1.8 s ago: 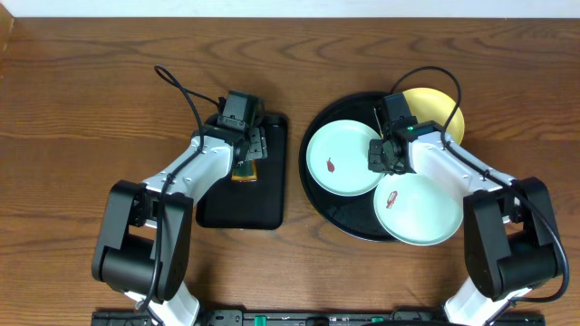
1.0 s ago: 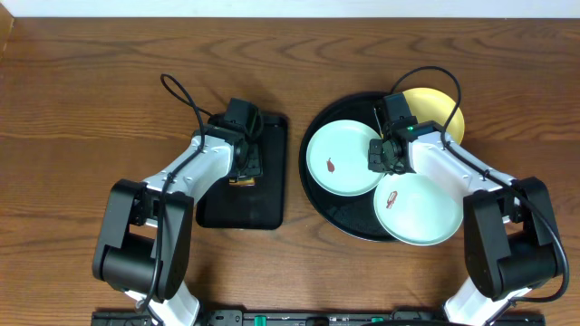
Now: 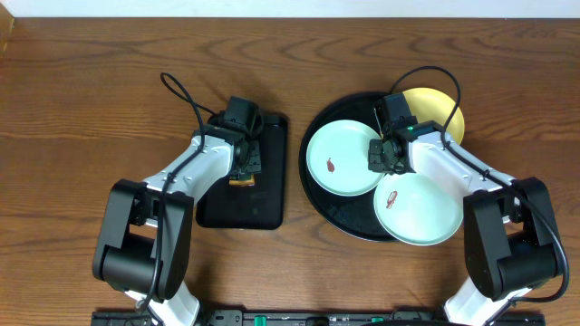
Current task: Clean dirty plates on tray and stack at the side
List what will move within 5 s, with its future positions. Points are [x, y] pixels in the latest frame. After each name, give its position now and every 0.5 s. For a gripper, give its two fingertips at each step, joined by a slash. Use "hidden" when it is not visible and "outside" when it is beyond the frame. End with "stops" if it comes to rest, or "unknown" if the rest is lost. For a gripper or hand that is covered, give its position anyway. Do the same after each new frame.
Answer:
yellow and green sponge: [242, 172] [242, 172] [242, 172] [242, 172] [242, 172] [241, 171] [239, 168] [237, 165] [232, 173] [232, 165] [247, 142]
robot's left gripper: [229, 166]/[252, 164] [229, 165]/[251, 164] [227, 161]/[250, 159] [229, 158]/[253, 155] [227, 159]/[250, 157] [227, 162]/[249, 160] [233, 163]/[247, 162] [234, 159]/[235, 159] [228, 164]/[230, 164] [229, 152]/[230, 152] [240, 125]/[242, 125]

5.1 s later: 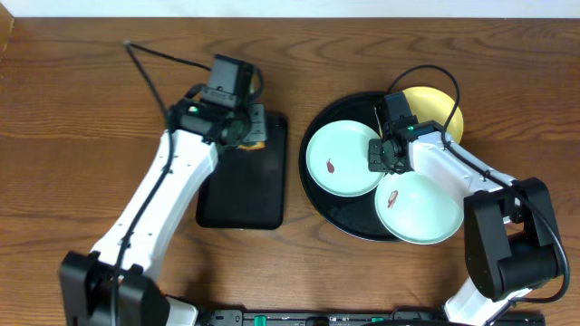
yellow and green sponge: [251, 137] [316, 132] [343, 163] [346, 169] [347, 171] [347, 172] [344, 172] [341, 171] [338, 159] [336, 130] [322, 110]
robot's left gripper: [249, 123]/[251, 123] [313, 125]/[315, 125] [343, 149]/[345, 150] [345, 157]/[347, 158] [349, 160]/[350, 161] [347, 167]/[349, 167] [345, 167]/[347, 167] [340, 164]/[342, 165] [336, 155]/[338, 156] [335, 138]/[336, 139] [319, 112]/[321, 113]

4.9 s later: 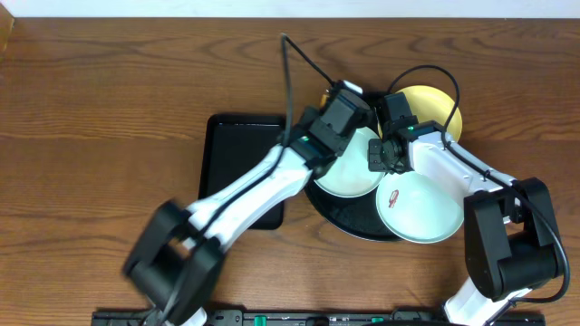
yellow and green sponge: [333, 103] [275, 139] [249, 158] [243, 165] stops
pale green plate: [346, 159] [345, 159] [344, 159] [344, 159] [345, 158] [347, 156] [349, 154] [353, 141] [361, 124] [382, 105] [374, 113]
robot's left gripper: [325, 115]/[327, 116] [260, 135]/[263, 135] [239, 154]/[241, 154] [218, 155]/[252, 157] [212, 152]/[248, 152] stops
robot's right gripper: [385, 160]/[385, 160] [385, 160]/[385, 160] [385, 160]/[385, 160] [377, 161]/[392, 161] [384, 161]/[384, 161] [384, 161]/[384, 161] [387, 152]/[387, 152] [411, 129]/[411, 129] [392, 114]/[392, 114] [406, 114]/[406, 114] [404, 114]/[404, 114]

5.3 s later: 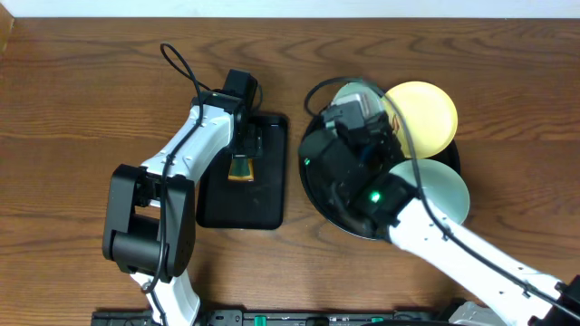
pale green plate: [362, 120] [382, 116] [472, 132] [521, 145] [511, 151] stops
pale green plate: [424, 198] [424, 198] [424, 198] [424, 198] [424, 198] [424, 198] [424, 198] [424, 198] [424, 199] [418, 197] [387, 181]
robot's right gripper: [384, 115]/[384, 115] [434, 106]/[434, 106] [568, 142]/[568, 142] [552, 173]/[556, 178] [521, 154]/[533, 165] [467, 193]/[476, 198] [466, 215]/[475, 220] [465, 218]/[470, 221] [463, 222]/[468, 225] [456, 219]/[456, 219] [426, 189]/[426, 189]

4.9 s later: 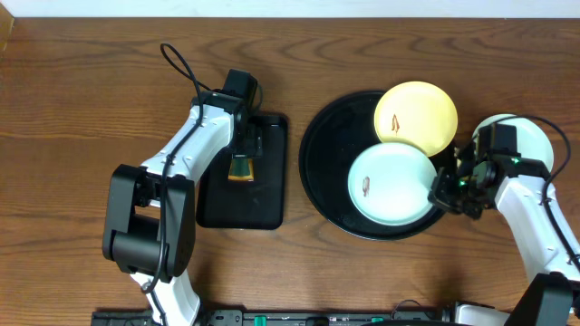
pale green plate: [392, 184] [366, 170] [364, 177] [365, 180] stops
robot's left gripper: [212, 152]/[249, 152] [212, 152]/[249, 152] [212, 152]/[249, 152] [212, 152]/[249, 152] [212, 152]/[249, 152] [229, 156]/[265, 155] [228, 152]/[263, 150] [233, 149]/[256, 148] [226, 153]/[260, 151] [227, 160]/[254, 159] [223, 171]/[251, 171]
robot's right gripper: [431, 198]/[431, 198] [407, 177]/[407, 177] [405, 182]/[405, 182] [395, 183]/[416, 189] [401, 151]/[430, 159] [406, 151]/[438, 159] stops

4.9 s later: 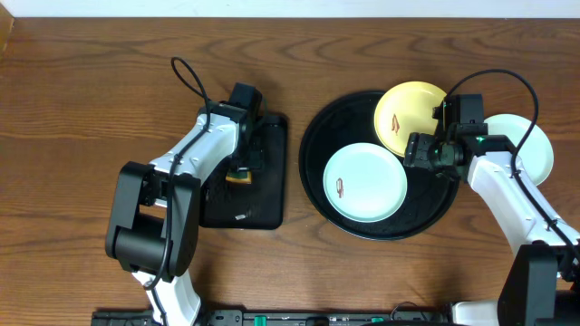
robot's left gripper: [223, 168]/[253, 167] [223, 175]/[248, 175] [225, 182]/[252, 182] [240, 169]/[247, 169] [232, 156]/[259, 154] [229, 164]/[256, 163] [230, 158]/[255, 156] [231, 162]/[255, 160] [231, 163]/[257, 162] [232, 166]/[254, 165] [234, 166]/[252, 165]

